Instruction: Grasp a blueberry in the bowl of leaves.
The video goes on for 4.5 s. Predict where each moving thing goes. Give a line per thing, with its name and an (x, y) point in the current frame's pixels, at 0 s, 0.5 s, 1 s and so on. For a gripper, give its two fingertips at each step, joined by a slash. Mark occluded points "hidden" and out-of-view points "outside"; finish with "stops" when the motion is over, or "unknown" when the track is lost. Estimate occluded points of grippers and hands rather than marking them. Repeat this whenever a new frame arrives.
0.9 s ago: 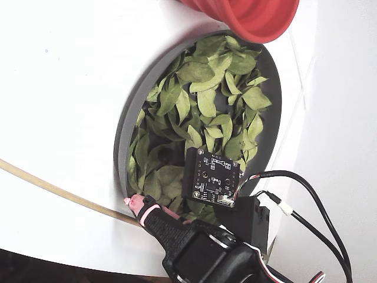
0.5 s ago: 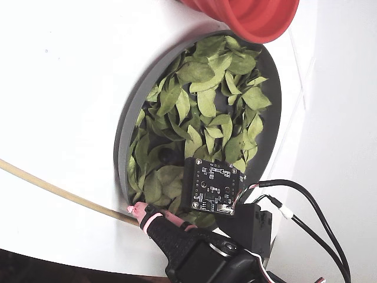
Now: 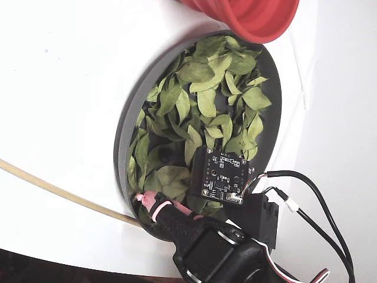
gripper: (163, 202)/(156, 198) (165, 190)/(157, 186) (169, 177)/(161, 174) (171, 169)/(164, 165) (170, 166)/(163, 162) (174, 160)/(166, 156) (176, 155)/(169, 151) (175, 155)/(171, 152) (175, 155)/(171, 153) (183, 155)/(180, 153)

